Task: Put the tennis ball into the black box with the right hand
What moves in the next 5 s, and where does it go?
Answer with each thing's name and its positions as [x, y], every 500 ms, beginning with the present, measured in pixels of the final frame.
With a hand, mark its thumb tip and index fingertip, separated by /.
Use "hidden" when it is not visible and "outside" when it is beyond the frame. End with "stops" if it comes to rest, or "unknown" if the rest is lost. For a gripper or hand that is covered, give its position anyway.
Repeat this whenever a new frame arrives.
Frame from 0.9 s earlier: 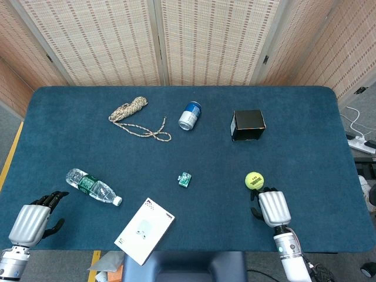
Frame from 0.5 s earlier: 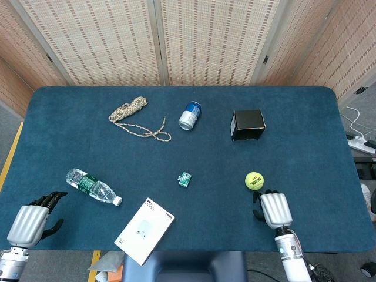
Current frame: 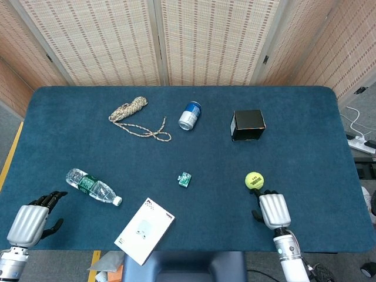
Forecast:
yellow tennis ball: [254, 181] [254, 181] [253, 178] [253, 170] [253, 161] [249, 151] [247, 147] [244, 143] [243, 141] [243, 140] [249, 143]
left robot hand: [62, 220]/[67, 193] [62, 220]/[67, 193] [61, 220]/[66, 193] [60, 220]/[65, 193] [59, 220]/[65, 193] [58, 219]/[62, 192] stops
right robot hand: [253, 211]/[252, 190] [254, 210]/[252, 186] [250, 205]/[247, 180] [248, 194]/[246, 170] [248, 182]/[247, 158] [243, 171]/[241, 147] [246, 163]/[245, 140] [245, 160]/[243, 137] [244, 156]/[244, 134] [244, 157]/[242, 136] [242, 161]/[243, 150]

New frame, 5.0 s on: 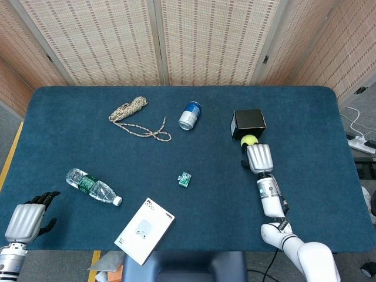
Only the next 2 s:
yellow tennis ball: [249, 143] [252, 139] [247, 130] stops
right robot hand: [242, 161]/[243, 150] [242, 161]/[242, 151] [240, 163]/[238, 140] [241, 161]/[241, 136] [239, 163]/[238, 138]

